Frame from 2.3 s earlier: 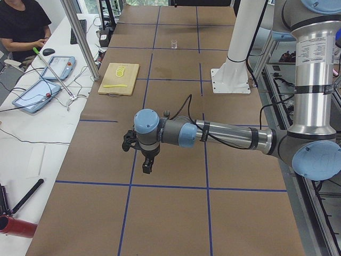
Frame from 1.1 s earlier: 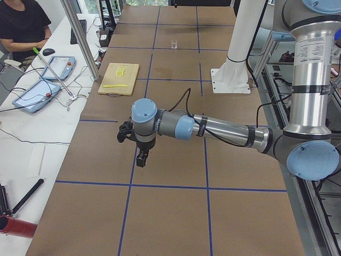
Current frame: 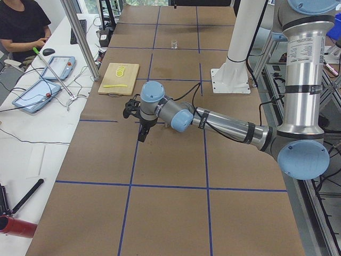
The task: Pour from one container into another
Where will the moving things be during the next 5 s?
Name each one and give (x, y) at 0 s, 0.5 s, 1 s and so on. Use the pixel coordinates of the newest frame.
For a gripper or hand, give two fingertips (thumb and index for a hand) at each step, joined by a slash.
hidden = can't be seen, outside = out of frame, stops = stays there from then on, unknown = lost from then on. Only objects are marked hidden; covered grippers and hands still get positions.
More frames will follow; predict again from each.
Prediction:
robot's left gripper: (144, 138)/(150, 123) (151, 128)/(157, 114) (157, 116)/(163, 105) (163, 115)/(168, 104) (165, 116)/(169, 105) (168, 119)/(171, 108) (167, 120)/(169, 109) (165, 122)/(167, 111) (164, 124)/(165, 113) (164, 126)/(165, 115) (163, 126)/(164, 117)

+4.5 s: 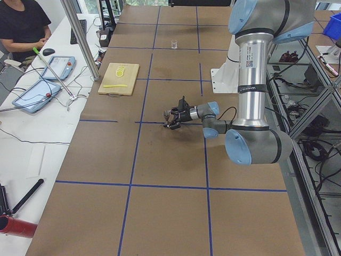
steel jigger: (167, 119) (167, 119) (166, 117) (165, 115) (165, 112) (165, 101) (165, 90) (164, 83) (163, 76) stops
robot's left gripper: (164, 126)/(165, 115) (163, 126)/(164, 117) (163, 124)/(163, 118) (162, 122)/(163, 119) (162, 116)/(163, 114) (162, 106)/(163, 103) (162, 93)/(162, 91) (161, 82)/(162, 80) (159, 78)/(160, 76) stops
robot's right gripper: (173, 8)/(170, 4) (172, 8)/(170, 4) (172, 8)/(170, 4) (172, 8)/(170, 4) (170, 7)/(168, 3) (167, 6)/(165, 3) (166, 10)/(163, 8) (168, 15)/(165, 13) (170, 23)/(168, 20) (172, 31)/(170, 26) (173, 35)/(171, 28)

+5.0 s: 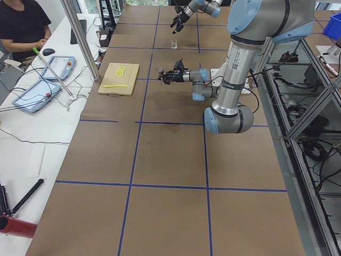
robot's right gripper: (173, 34)/(171, 28) (175, 35)/(174, 29) (178, 38)/(177, 32) (179, 44)/(178, 38) (179, 48)/(178, 41) (177, 47)/(177, 41) (175, 48)/(175, 42) (174, 48)/(174, 42) stops

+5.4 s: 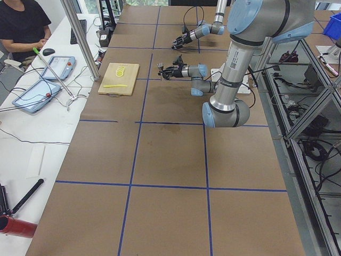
steel jigger: (161, 71) (162, 69) (162, 67) (162, 65) (164, 64) (167, 64) stops
small clear glass cup: (174, 44) (172, 43) (169, 42) (167, 41) (165, 40) (163, 39) (162, 39) (164, 39) (166, 39) stops
human hand on the left: (44, 39)/(47, 41) (44, 39)/(47, 41) (45, 40)/(47, 41) (45, 40)/(47, 41) (42, 43)/(44, 45) (39, 46)/(41, 49) (37, 49)/(39, 52) (37, 49)/(39, 52) (37, 49)/(39, 52) (37, 48)/(39, 51) (39, 47)/(41, 49)
human hand on the right: (44, 39)/(42, 43) (44, 40)/(42, 43) (44, 40)/(42, 44) (44, 40)/(42, 44) (42, 43)/(40, 46) (40, 45)/(39, 48) stops
robot's left gripper: (158, 74)/(159, 73) (158, 74)/(159, 72) (159, 69)/(160, 68) (159, 68)/(160, 66) (162, 66)/(163, 65) (165, 65)/(166, 64) stops
robot's right gripper: (172, 48)/(172, 45) (171, 47)/(171, 44) (168, 46)/(167, 42) (165, 46)/(164, 42) (162, 44)/(161, 41) (159, 44)/(158, 40) (160, 44)/(159, 39) (160, 42)/(159, 37) (162, 43)/(161, 38) (165, 45)/(164, 39) (166, 46)/(164, 40)

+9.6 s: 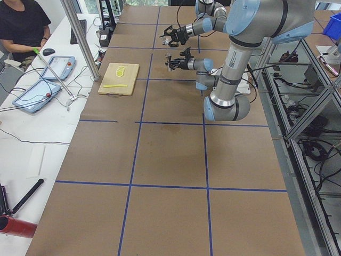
steel jigger: (168, 62) (168, 62) (168, 61) (169, 61) (169, 63) (169, 66) (169, 70) (168, 91) (169, 104) (169, 116) (169, 128)
robot's left gripper: (166, 64)/(167, 63) (166, 64)/(167, 62) (166, 63)/(167, 62) (166, 63)/(167, 62) (166, 63)/(167, 61) (166, 66)/(167, 65) (165, 73)/(166, 72) (164, 93)/(165, 91) (164, 107)/(165, 105) (165, 119)/(166, 116) (166, 131)/(167, 128)

